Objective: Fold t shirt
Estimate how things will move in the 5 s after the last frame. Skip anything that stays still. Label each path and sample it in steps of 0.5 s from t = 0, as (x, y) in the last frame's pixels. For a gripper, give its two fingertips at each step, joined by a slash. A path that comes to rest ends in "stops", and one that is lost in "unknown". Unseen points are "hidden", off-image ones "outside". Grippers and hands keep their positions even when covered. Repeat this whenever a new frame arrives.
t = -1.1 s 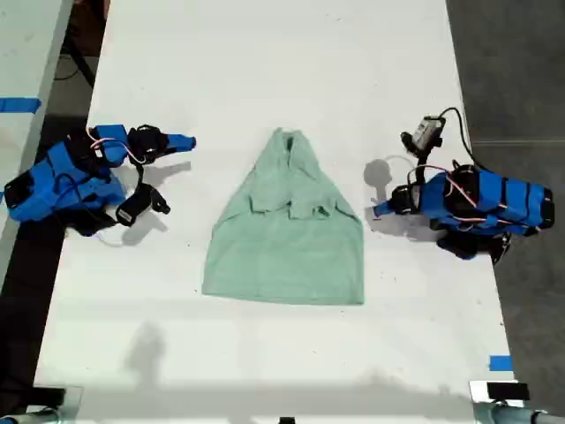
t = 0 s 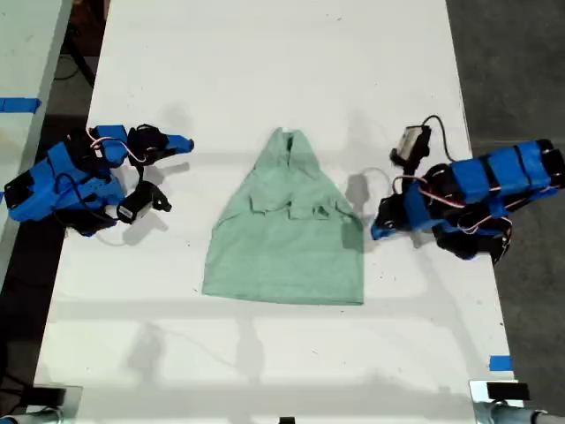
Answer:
robot's right gripper: (377, 233)/(377, 233) (375, 241)/(369, 241) (368, 246)/(362, 245) (364, 258)/(363, 258) (377, 243)/(377, 243) (306, 249)/(305, 249) (296, 254)/(287, 256) (319, 219)/(317, 219) (366, 214)/(365, 214) (380, 205)/(380, 205) (380, 205)/(380, 205)

